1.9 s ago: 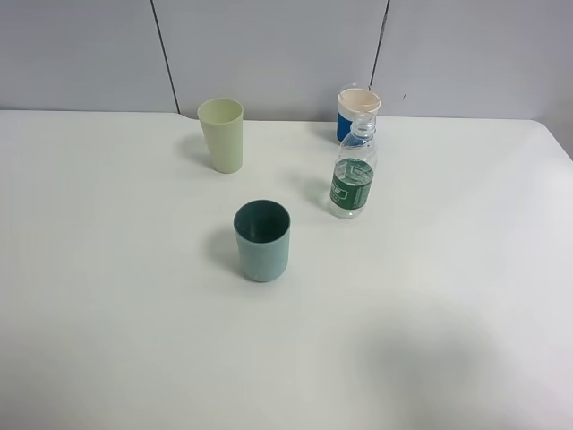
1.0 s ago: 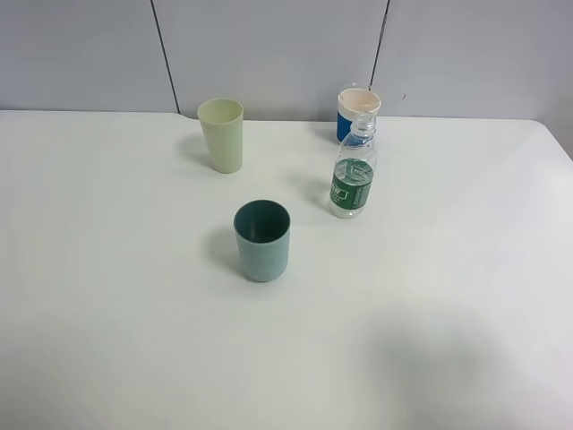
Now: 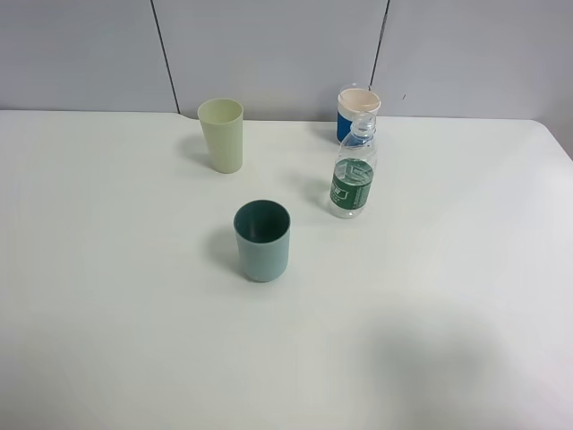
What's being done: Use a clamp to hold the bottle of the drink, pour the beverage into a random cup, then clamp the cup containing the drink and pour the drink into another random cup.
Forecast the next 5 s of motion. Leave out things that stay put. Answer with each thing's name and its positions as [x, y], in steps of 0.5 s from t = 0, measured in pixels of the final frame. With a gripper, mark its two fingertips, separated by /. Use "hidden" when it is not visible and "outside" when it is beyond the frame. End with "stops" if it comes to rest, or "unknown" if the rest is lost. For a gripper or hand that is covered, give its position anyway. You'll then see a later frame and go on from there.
black robot gripper: outside outside outside outside outside outside outside outside [52, 240]/[13, 187] [117, 287]/[66, 233] [167, 303]/[110, 251]

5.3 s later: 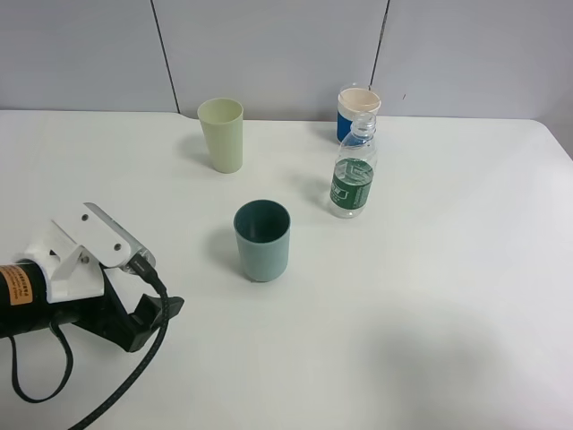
teal cup: [262, 241] [262, 241] [262, 241] [262, 241] [262, 241] [262, 241] [263, 241] [264, 242] [266, 243] [231, 221] [192, 184]
black robot gripper: [184, 300]/[128, 246] [208, 308]/[158, 251] [232, 302]/[185, 245] [254, 284]/[208, 228] [271, 275]/[227, 220] [291, 260]/[246, 209] [295, 258]/[253, 210] [295, 259]/[256, 215] [295, 260]/[260, 219] [262, 229]/[220, 204] [222, 188]/[177, 172]

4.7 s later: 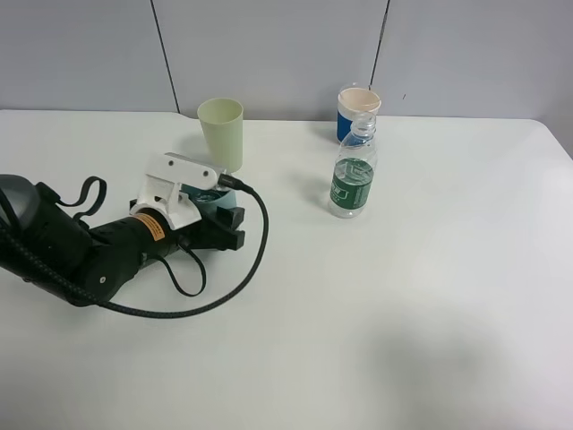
teal cup: [210, 208] [177, 165] [143, 121] [140, 103] [147, 91] [154, 82] [165, 80] [175, 77] [174, 74] [173, 71] [172, 67]
black robot gripper: [243, 211]/[197, 194] [207, 170]/[162, 155] [171, 130]/[127, 115] [165, 112]/[125, 94] [169, 102]/[134, 79] [174, 94]/[143, 66] [184, 96]/[155, 61] [194, 98]/[167, 57] [192, 96]/[167, 51] [189, 96]/[167, 45] [188, 95]/[166, 40]

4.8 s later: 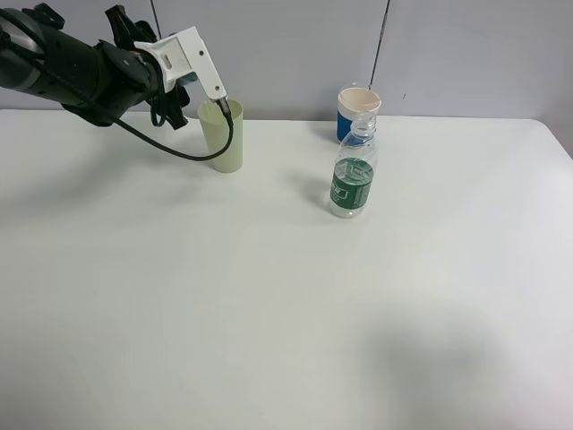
teal cup: [172, 68] [171, 65] [171, 63] [172, 61] [173, 58] [176, 54] [180, 50] [184, 45] [189, 36] [195, 27] [198, 24]
black robot gripper: [188, 95]/[167, 41] [187, 94]/[166, 37] [187, 93]/[166, 34] [186, 92]/[165, 31] [185, 90]/[165, 27] [186, 86]/[169, 23] [186, 82]/[173, 19] [186, 77]/[178, 14] [187, 67]/[185, 6] [189, 57]/[194, 1] [189, 53]/[197, 0]

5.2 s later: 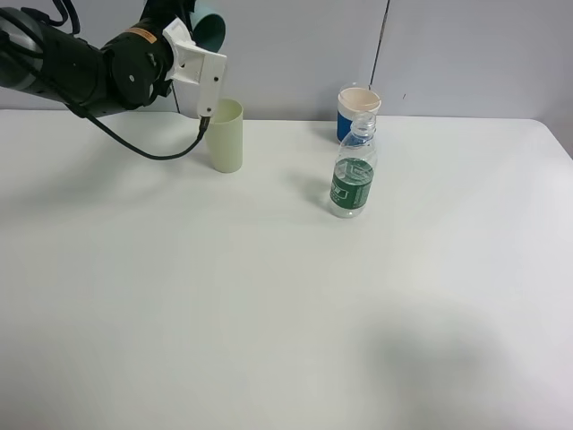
teal cup: [197, 24] [179, 43] [134, 62] [100, 101] [96, 133] [104, 158] [133, 180] [149, 196] [156, 209] stops
black robot gripper: [189, 53]/[196, 0] [188, 70]/[168, 11] [155, 80]/[117, 36] [137, 107]/[80, 83] [136, 136]/[74, 122] [142, 152]/[78, 144] [166, 181]/[112, 167] [181, 199]/[131, 183] [189, 211]/[140, 194] [191, 212]/[141, 196] [192, 222]/[131, 198]

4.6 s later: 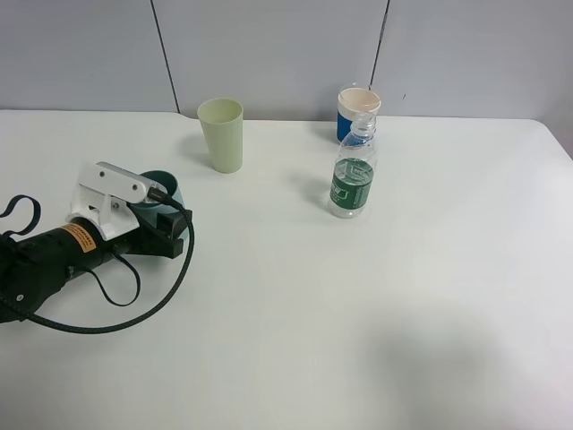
black robot gripper: [191, 212]/[141, 196] [192, 225]/[128, 199] [179, 234]/[104, 204] [132, 214]/[54, 195] [80, 120]/[13, 122] [36, 15]/[0, 27] outside outside outside outside outside

